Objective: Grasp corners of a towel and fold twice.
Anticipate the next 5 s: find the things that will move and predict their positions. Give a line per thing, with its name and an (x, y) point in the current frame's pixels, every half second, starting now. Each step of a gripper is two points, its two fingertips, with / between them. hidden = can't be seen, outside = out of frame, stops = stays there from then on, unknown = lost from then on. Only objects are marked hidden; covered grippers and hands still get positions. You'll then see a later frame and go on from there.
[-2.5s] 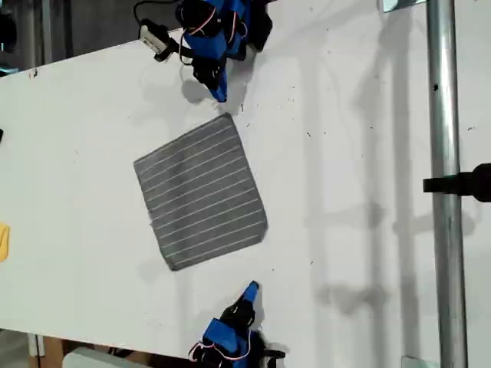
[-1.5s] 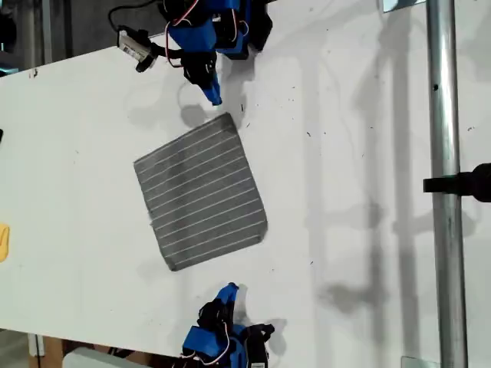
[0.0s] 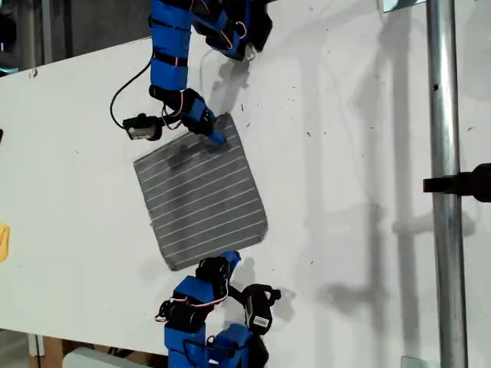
gray striped towel: (202, 193) (202, 194) (202, 195) (202, 195) (203, 194) (204, 193) (216, 195) (222, 197) (206, 198) (181, 205) (183, 204)
robot's left gripper: (236, 248)/(236, 248) (236, 248)/(236, 248) (235, 250)/(235, 251) (246, 231)/(241, 245) (251, 226)/(248, 240) (261, 224)/(261, 227) (262, 223)/(262, 224) (273, 235)/(273, 236) (216, 247)/(216, 248) (177, 256)/(177, 256) (190, 253)/(190, 254)
robot's right gripper: (214, 124)/(209, 108) (221, 131)/(219, 126) (224, 136)/(223, 136) (224, 138)/(224, 138) (225, 140)/(225, 140) (226, 142)/(225, 142) (229, 144)/(229, 143) (241, 141)/(241, 141) (186, 157)/(186, 157) (144, 167)/(144, 167) (160, 156)/(160, 155)

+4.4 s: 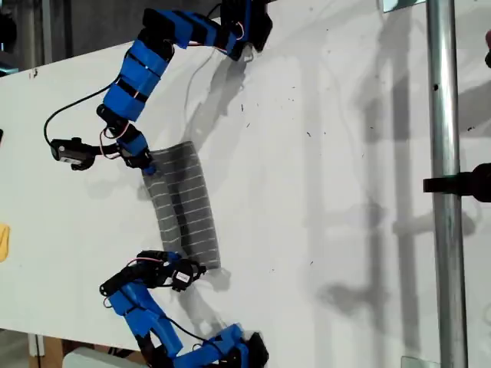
gray striped towel: (183, 206) (182, 204) (187, 203) (192, 205) (192, 205) (192, 205) (192, 205) (192, 205) (200, 193) (213, 181) (231, 168)
robot's left gripper: (180, 256)/(180, 257) (186, 254)/(186, 255) (196, 253)/(196, 254) (201, 262)/(199, 277) (203, 286)/(204, 299) (243, 294)/(244, 303) (244, 283)/(244, 283) stops
robot's right gripper: (147, 168)/(147, 168) (152, 158)/(152, 157) (173, 153)/(173, 152) (181, 142)/(178, 126) (176, 105)/(180, 82) (203, 89)/(212, 69) (189, 106)/(195, 85) (184, 142)/(189, 120) (186, 163)/(186, 161) (202, 113)/(202, 112) (214, 151)/(214, 150)

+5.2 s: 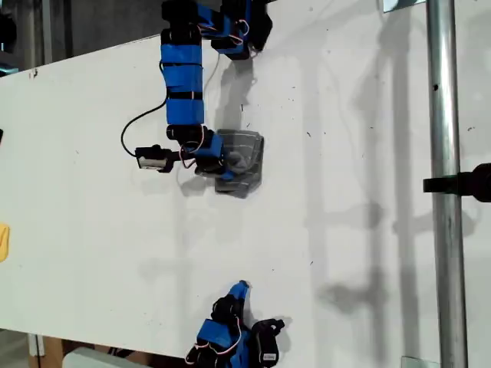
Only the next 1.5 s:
robot's right gripper: (227, 170)/(226, 162) (175, 128)/(177, 120) (216, 98)/(217, 97) (216, 98)/(218, 94)

